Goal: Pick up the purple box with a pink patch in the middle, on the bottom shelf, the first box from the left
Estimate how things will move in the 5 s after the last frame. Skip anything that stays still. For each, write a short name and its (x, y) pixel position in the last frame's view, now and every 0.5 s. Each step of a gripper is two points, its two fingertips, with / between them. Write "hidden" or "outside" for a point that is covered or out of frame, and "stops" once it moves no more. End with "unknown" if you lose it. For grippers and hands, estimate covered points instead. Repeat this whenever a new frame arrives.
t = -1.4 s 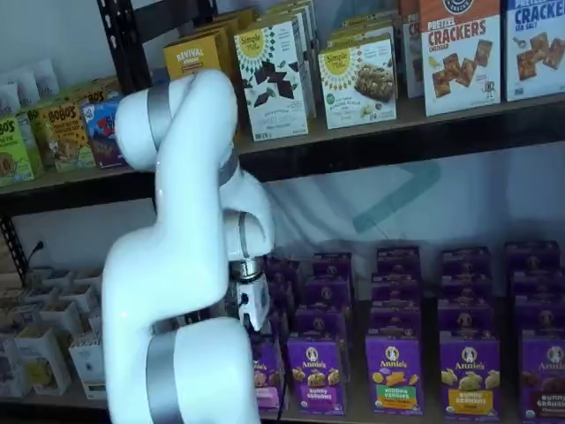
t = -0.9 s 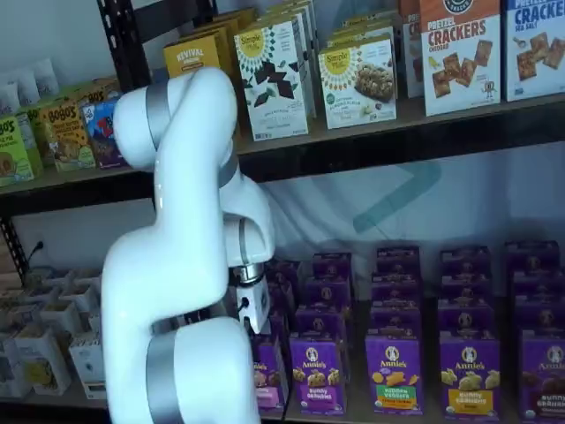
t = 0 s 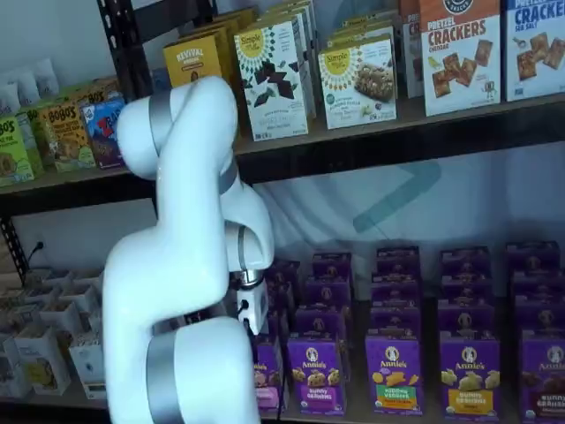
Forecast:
gripper: (254, 358)/(264, 332) (250, 351)/(260, 325) (250, 345)/(260, 320) (255, 346)/(265, 321) (258, 352)/(268, 327) (260, 356)/(269, 332) (260, 363)/(269, 338) (259, 367)/(268, 342) (261, 368)/(268, 347) stops

